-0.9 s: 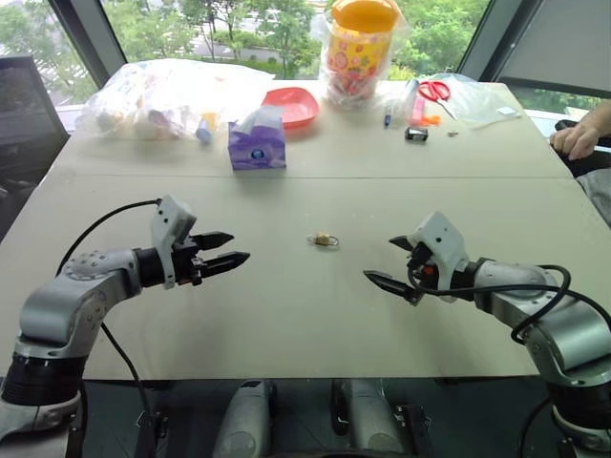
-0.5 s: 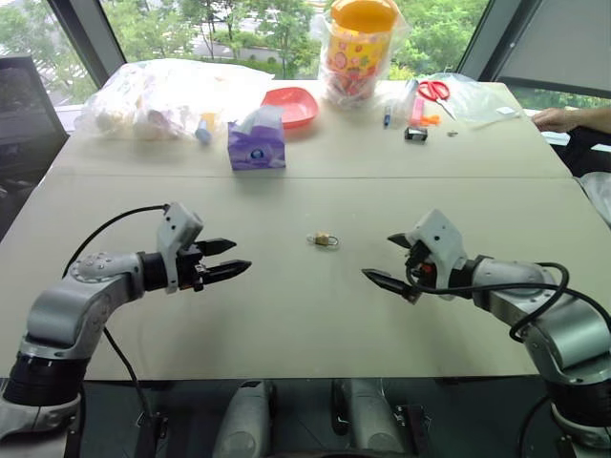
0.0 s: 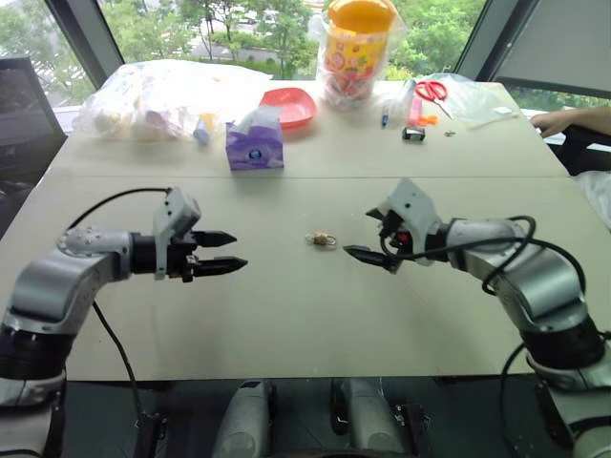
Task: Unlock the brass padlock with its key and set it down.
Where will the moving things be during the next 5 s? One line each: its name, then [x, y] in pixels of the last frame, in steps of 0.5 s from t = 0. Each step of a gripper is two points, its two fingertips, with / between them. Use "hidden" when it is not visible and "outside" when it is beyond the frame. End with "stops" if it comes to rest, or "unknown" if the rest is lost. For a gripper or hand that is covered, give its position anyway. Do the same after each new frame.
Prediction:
brass padlock: [327, 240] [325, 239] [318, 239] [318, 225] [317, 204] [318, 204] [317, 207] [319, 206] [317, 199] [315, 193] [315, 193]
small metal key: [311, 239] [309, 238] [302, 237] [301, 220] [299, 200] [300, 199] [299, 202] [301, 201] [300, 194] [297, 187] [297, 188]
left gripper: [238, 239]/[248, 261] [239, 236]/[249, 259] [243, 232]/[255, 252] [266, 211]/[276, 226] [292, 191]/[298, 203] [302, 195]/[303, 199] [304, 199]/[304, 202] [305, 197]/[306, 201] [303, 189]/[306, 197] [304, 182]/[307, 195] [308, 186]/[311, 195]
right gripper: [366, 214]/[342, 247] [326, 227]/[312, 258] [314, 233]/[307, 246] [313, 217]/[309, 228] [312, 194]/[308, 209] [313, 195]/[309, 210] [312, 199]/[308, 213] [314, 198]/[310, 213] [313, 190]/[308, 206] [309, 183]/[305, 199] [310, 183]/[307, 199]

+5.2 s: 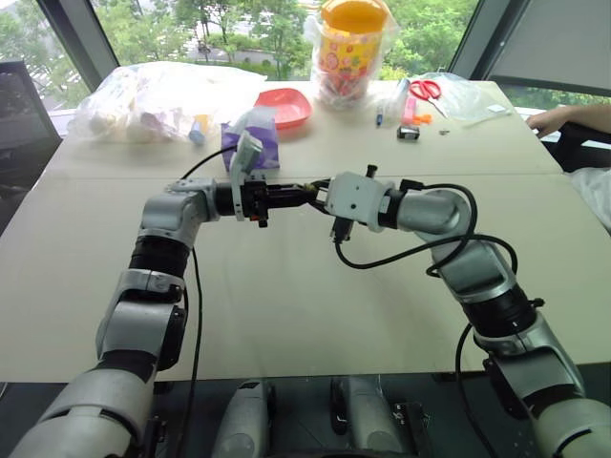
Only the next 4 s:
brass padlock: [315, 194] [304, 193] [305, 201] [308, 208] [309, 206] [309, 204] [307, 208] [312, 209] [328, 225]
small metal key: [297, 188] [285, 187] [287, 194] [290, 200] [291, 199] [291, 197] [290, 200] [296, 200] [314, 218]
left gripper: [310, 188]/[313, 196] [299, 187]/[302, 195] [300, 195]/[303, 203] [303, 201]/[306, 210] [304, 200]/[307, 209] [304, 198]/[307, 207] [304, 200]/[307, 209] [310, 200]/[313, 208] [327, 217]/[331, 223]
right gripper: [310, 183]/[307, 199] [342, 161]/[319, 207] [346, 159]/[317, 200] [346, 165]/[316, 204] [347, 167]/[319, 206] [347, 169]/[318, 209] [345, 175]/[317, 214] [360, 193]/[336, 232] [379, 224]/[360, 265]

